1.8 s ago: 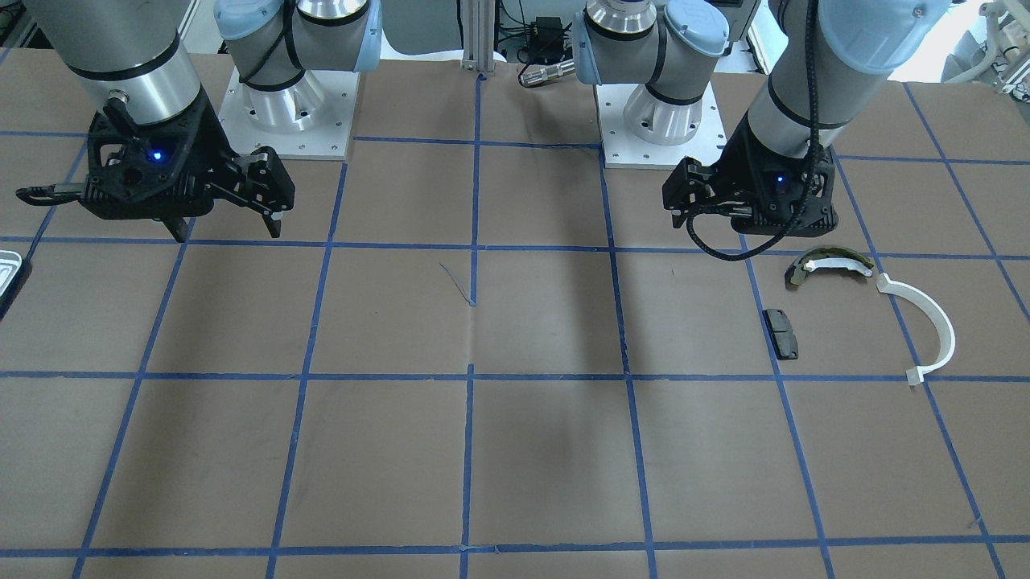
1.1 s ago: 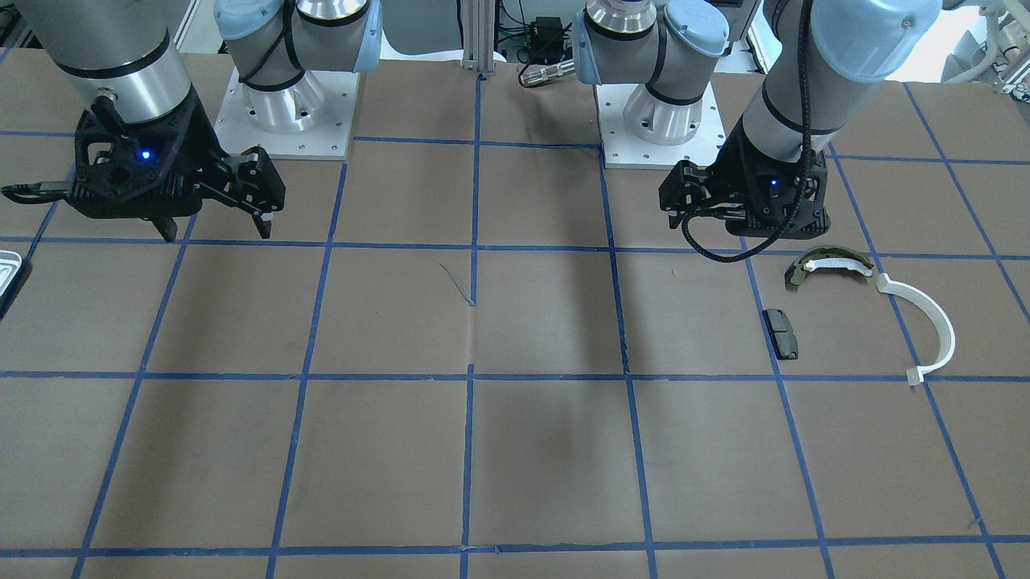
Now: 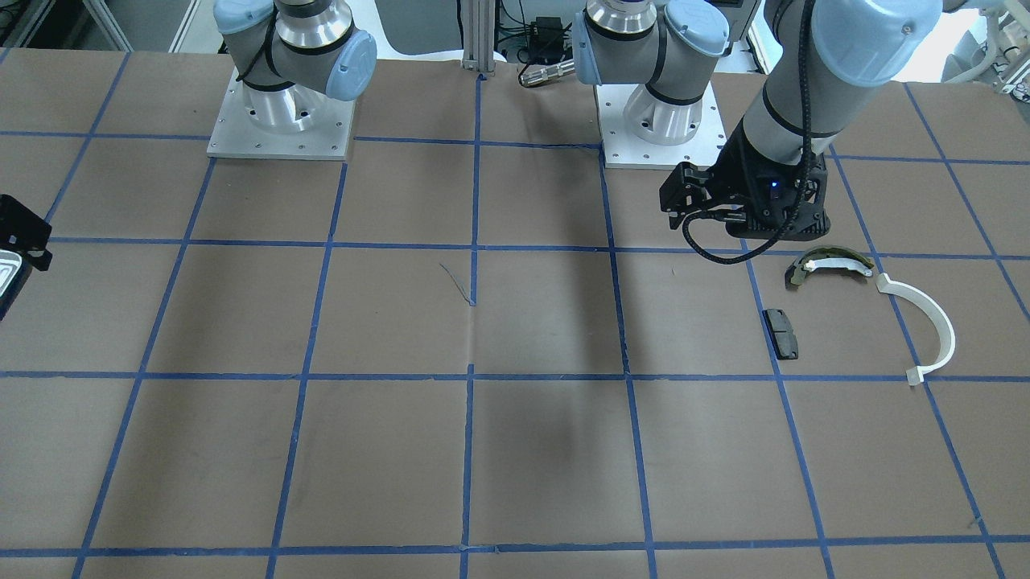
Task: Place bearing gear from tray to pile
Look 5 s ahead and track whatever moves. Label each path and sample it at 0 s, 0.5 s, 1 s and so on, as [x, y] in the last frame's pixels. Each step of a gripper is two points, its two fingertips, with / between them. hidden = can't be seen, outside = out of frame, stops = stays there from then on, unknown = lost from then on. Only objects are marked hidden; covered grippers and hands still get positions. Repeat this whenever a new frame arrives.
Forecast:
robot's right gripper: [43, 263]/outside outside outside outside outside outside outside [124, 325]/[112, 326] [340, 316]/[329, 317] [454, 325]/[446, 325] [484, 321]/[471, 321]

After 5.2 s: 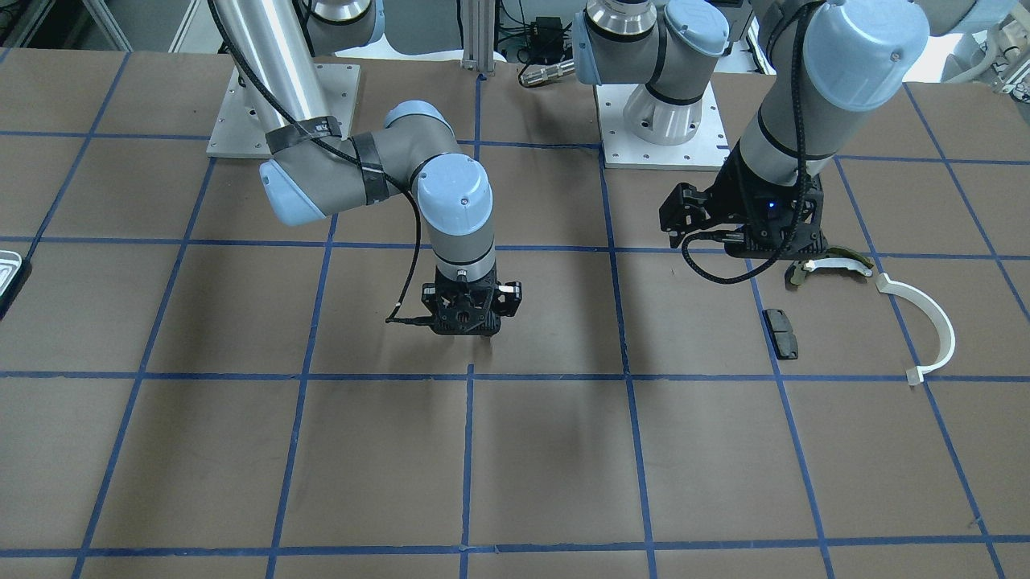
robot's left gripper: [744, 244]/[675, 242] [743, 256]/[674, 255] [680, 268]/[612, 262] [590, 296]/[527, 285] [540, 327]/[483, 314] [519, 338]/[468, 325] [509, 337]/[475, 329] [500, 334]/[486, 330] [507, 341]/[494, 337] [629, 373]/[614, 371] [811, 366]/[795, 366]
robot's right gripper: [493, 321]/[458, 321] [431, 325]/[369, 328] [226, 324]/[153, 331] [33, 306]/outside outside outside outside outside outside outside [87, 351]/[68, 354]

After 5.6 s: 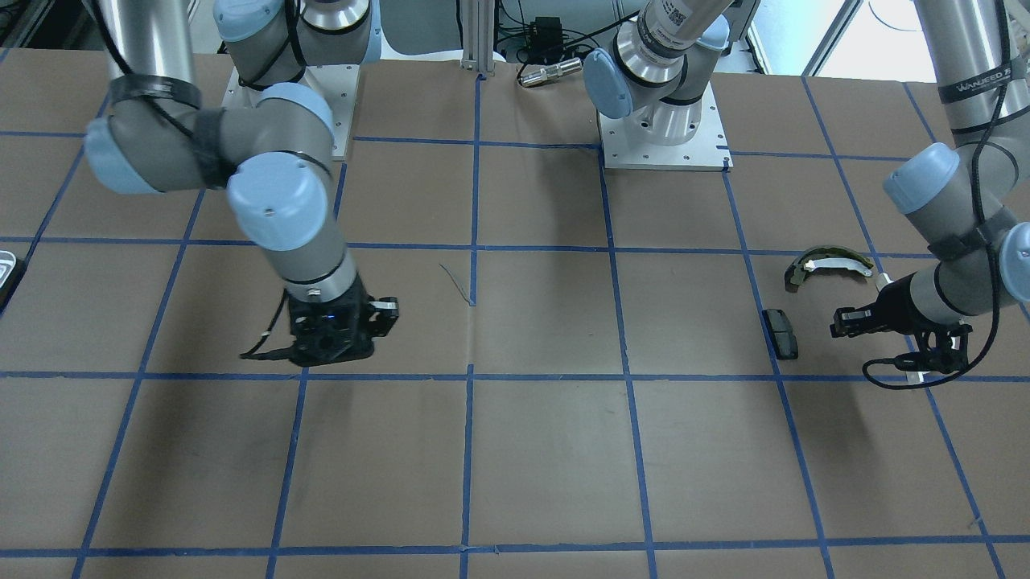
robot's left gripper: [846, 330]/[833, 331] [831, 323]/[819, 323] [840, 322]/[815, 323] [859, 338]/[806, 337] [763, 366]/[702, 359] [623, 351]/[563, 343] [554, 334]/[497, 326] [533, 328]/[478, 321] [531, 327]/[479, 321] [513, 328]/[492, 325] [514, 333]/[500, 332]
robot's right gripper: [368, 342]/[351, 345] [480, 322]/[465, 323] [504, 324]/[474, 326] [441, 329]/[377, 333] [318, 245]/[237, 245] [291, 155]/[203, 154] [286, 154]/[200, 156] [283, 185]/[199, 186] [278, 199]/[193, 200] [268, 204]/[182, 202] [267, 205]/[181, 203]

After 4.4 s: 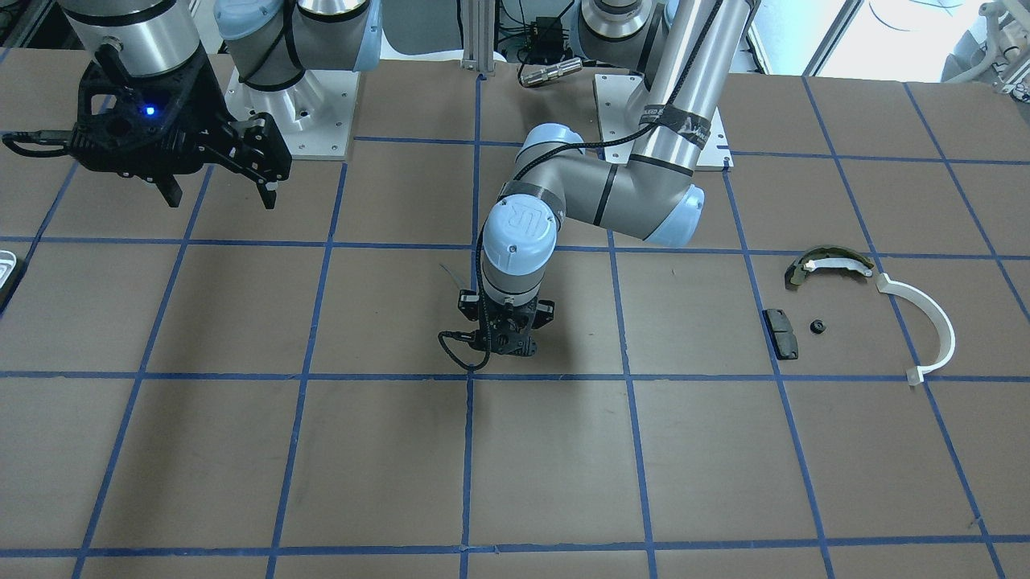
robot's left gripper: [519, 328]/[487, 324] [510, 330]/[496, 329] [584, 349]/[569, 347] [757, 356]/[741, 356] [874, 334]/[860, 334] [858, 322]/[845, 322] [840, 322]/[828, 322] [840, 321]/[826, 321] [865, 322]/[822, 319] [882, 329]/[826, 323] [826, 315]/[756, 305]

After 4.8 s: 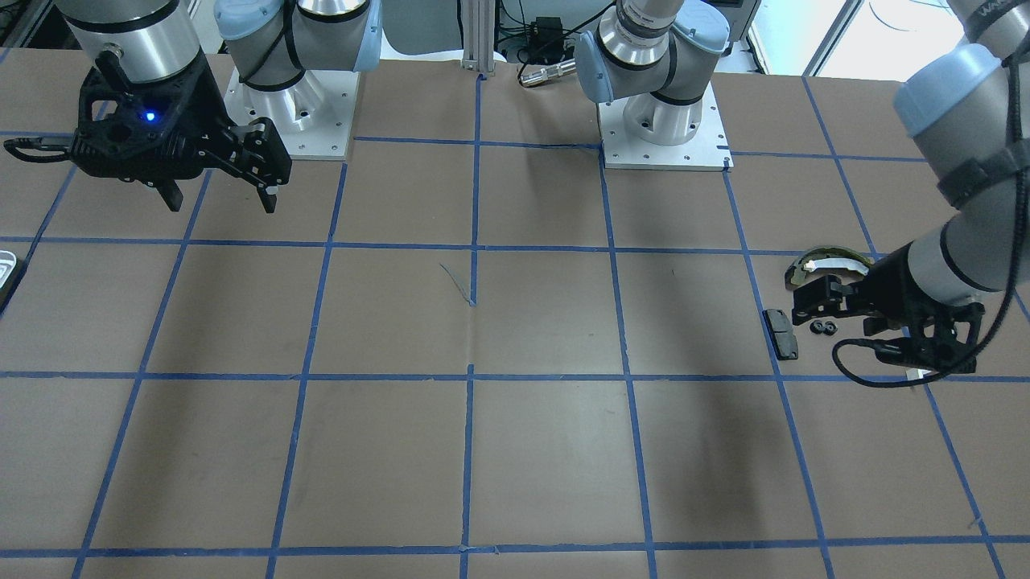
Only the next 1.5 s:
robot's left gripper: [860, 325]/[795, 316] [785, 282]/[711, 271] [758, 243]/[682, 230] [742, 212]/[669, 200]
robot's right gripper: [269, 206]/[183, 204] [269, 206]/[184, 204] [265, 209]/[178, 208] [252, 233]/[160, 232]

